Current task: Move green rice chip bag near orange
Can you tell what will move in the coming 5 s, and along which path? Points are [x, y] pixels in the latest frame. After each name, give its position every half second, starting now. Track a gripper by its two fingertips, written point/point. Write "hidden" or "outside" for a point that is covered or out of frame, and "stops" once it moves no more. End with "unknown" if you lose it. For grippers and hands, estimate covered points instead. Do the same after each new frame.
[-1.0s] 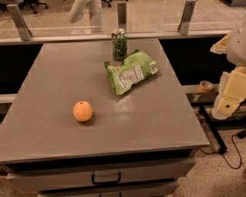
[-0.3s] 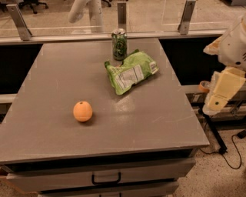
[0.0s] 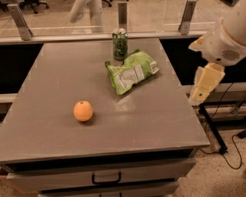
green rice chip bag: [131, 72] [131, 72] [131, 72] [131, 72] [129, 74] [127, 76] [126, 75] [128, 79] [127, 85] [124, 91] [124, 92]
robot gripper: [193, 103]/[189, 47] [175, 92]/[168, 42] [158, 90]/[148, 44] [146, 87]/[136, 52] [134, 83]/[127, 61] [126, 80]/[122, 67] [125, 78]/[122, 68] [126, 81]/[122, 72] [124, 88]/[121, 78] [121, 95]/[118, 83] [122, 101]/[118, 82]

